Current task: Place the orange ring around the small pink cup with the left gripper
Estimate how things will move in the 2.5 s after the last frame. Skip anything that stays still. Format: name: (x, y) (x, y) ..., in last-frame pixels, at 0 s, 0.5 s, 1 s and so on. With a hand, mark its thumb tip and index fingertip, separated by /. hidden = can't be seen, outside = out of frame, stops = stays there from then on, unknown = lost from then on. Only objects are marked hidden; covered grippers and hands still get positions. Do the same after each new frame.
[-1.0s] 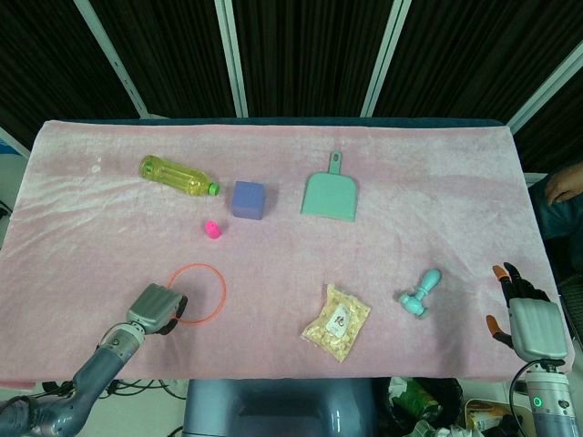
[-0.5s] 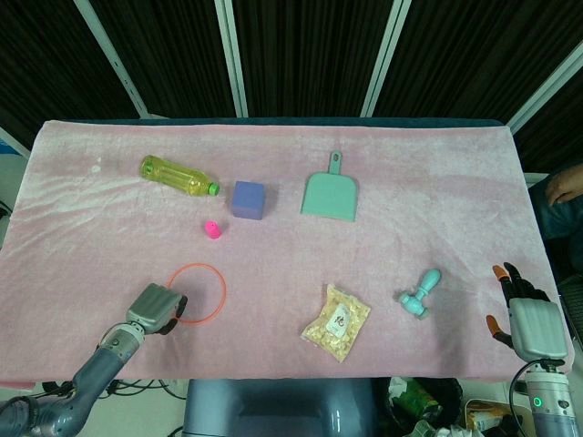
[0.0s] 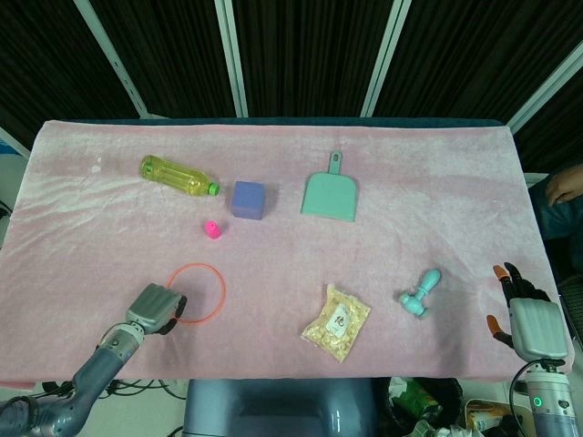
orange ring: (196, 293) (197, 290) (205, 262) (210, 235) (209, 226) (209, 232)
left robot hand: (176, 319)/(178, 316) (177, 317)/(179, 314) (185, 289)/(187, 286) (193, 262)/(195, 260) (196, 253)/(198, 251) (193, 265)/(197, 254)

